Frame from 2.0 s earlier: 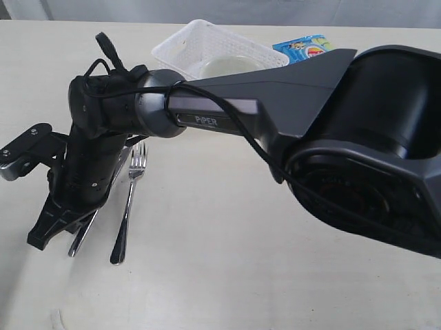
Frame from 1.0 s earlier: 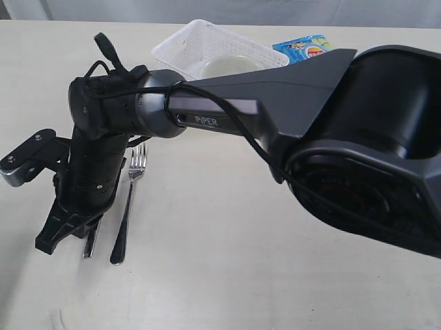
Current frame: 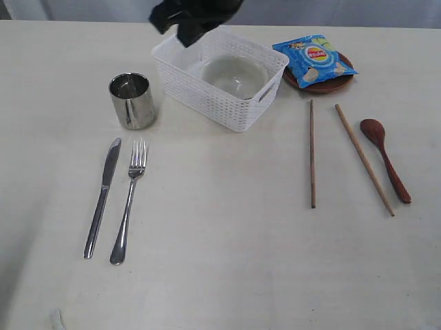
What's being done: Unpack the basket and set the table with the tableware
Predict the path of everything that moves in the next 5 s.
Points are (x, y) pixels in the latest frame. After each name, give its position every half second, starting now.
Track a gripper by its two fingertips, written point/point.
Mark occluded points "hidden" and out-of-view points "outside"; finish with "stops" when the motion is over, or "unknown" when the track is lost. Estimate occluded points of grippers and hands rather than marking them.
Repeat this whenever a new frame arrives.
white ceramic bowl: (234, 81) (234, 81) (234, 81) (234, 81) (234, 81) (234, 81) (235, 82) (233, 83) (230, 75) (249, 29) (245, 75)
white plastic basket: (220, 74) (220, 74) (220, 74) (220, 74) (220, 74) (220, 74) (222, 74) (221, 76) (220, 76) (227, 72) (228, 71)
robot's right gripper: (184, 41)/(184, 41) (275, 14)/(275, 14) (227, 23)/(239, 22) (231, 49)/(250, 47) (242, 62)/(261, 59) (244, 70)/(263, 67) (249, 74)/(268, 70) (255, 79)/(265, 77) (254, 69)/(258, 68) outside (275, 55)/(276, 56)

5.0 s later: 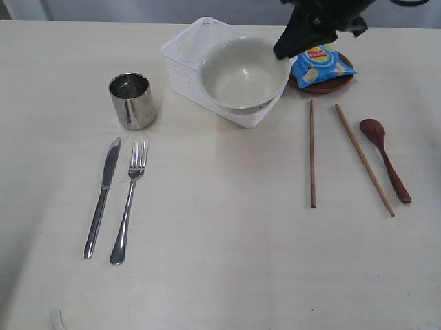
white ceramic bowl: (245, 75) (220, 160) (204, 205) (209, 191) (215, 183) stops
white plastic basket: (228, 71) (228, 71) (228, 71) (228, 71) (228, 71) (228, 71) (228, 71) (228, 71) (228, 68) (244, 22) (376, 4)
robot's right gripper: (275, 55)/(276, 56) (224, 167)/(226, 167) (230, 174)/(231, 173) (226, 161)/(228, 160) (235, 158)/(242, 155) (245, 98)/(265, 96) (300, 33)/(322, 36) (254, 10)/(272, 7) (247, 48)/(255, 45) outside outside

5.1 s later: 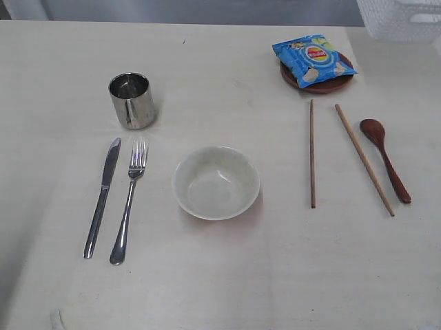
white plastic basket: (407, 4) (404, 41) (395, 46) (330, 45) (294, 47) (302, 40) (304, 42) (307, 46) stops
blue bag of chips: (314, 60) (314, 60) (314, 60) (258, 67) (221, 75) (212, 77) stops
brown wooden plate: (318, 71) (318, 71) (317, 71) (261, 77) (224, 85) (216, 87) stops
robot's right gripper: outside (439, 33)/(440, 34) (421, 40)/(422, 40) (349, 33)/(349, 33) (303, 34)/(304, 34) (349, 33)/(350, 33) (348, 26)/(349, 26) (335, 42)/(336, 42) (344, 0)/(369, 4) (385, 92)/(386, 92) (378, 139)/(400, 136)

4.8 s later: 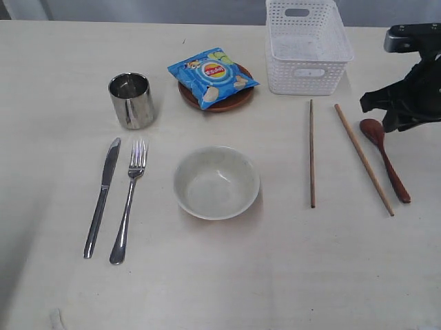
dark red wooden spoon: (385, 157) (385, 157) (384, 142) (331, 148) (252, 188) (248, 198) (242, 195) stops
robot's right gripper: (385, 127)/(398, 126) (369, 153)/(391, 151) (371, 150)/(380, 149) (309, 91)/(319, 89) (232, 191)/(240, 185) (219, 177)/(242, 159) (251, 160)/(276, 142) (324, 117)/(355, 109) (302, 151)/(330, 149) (306, 157)/(321, 156) (320, 158)/(324, 157)

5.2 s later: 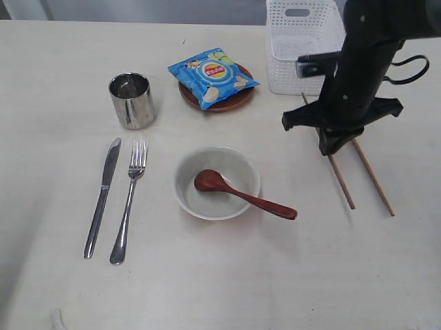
wooden chopstick: (328, 151) (247, 142) (209, 193) (210, 192) (211, 191) (212, 190) (214, 190) stops
wooden chopstick: (365, 160) (365, 160) (365, 160) (365, 160) (365, 160) (365, 160) (365, 160) (365, 160) (330, 166) (273, 175) (225, 179)
robot's right gripper: (323, 149)/(327, 149) (244, 141)/(247, 140) (205, 192)/(209, 190) (215, 180)/(219, 179) (210, 186)/(227, 181) (278, 80)/(305, 64) (353, 110)/(376, 108) (342, 151)/(363, 148) (345, 143)/(348, 143) (225, 137)/(229, 136) (212, 160)/(216, 159)

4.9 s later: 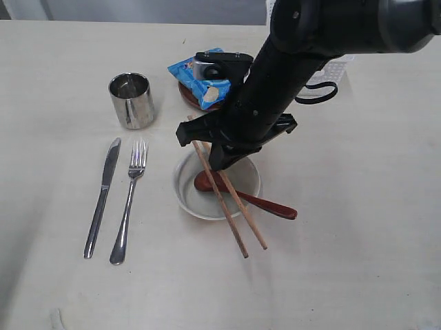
wooden chopstick: (227, 182) (222, 173) (225, 181) (225, 180) (225, 181) (226, 183) (226, 185) (221, 188) (216, 190) stops
robot's right gripper: (214, 163)/(218, 163) (210, 155)/(214, 155) (213, 162)/(217, 162) (213, 162)/(217, 162) (214, 164)/(218, 163) (201, 165)/(224, 163) (200, 167)/(222, 164) (190, 174)/(213, 169) (193, 156)/(216, 150) (262, 73)/(262, 73) (323, 19)/(323, 19)

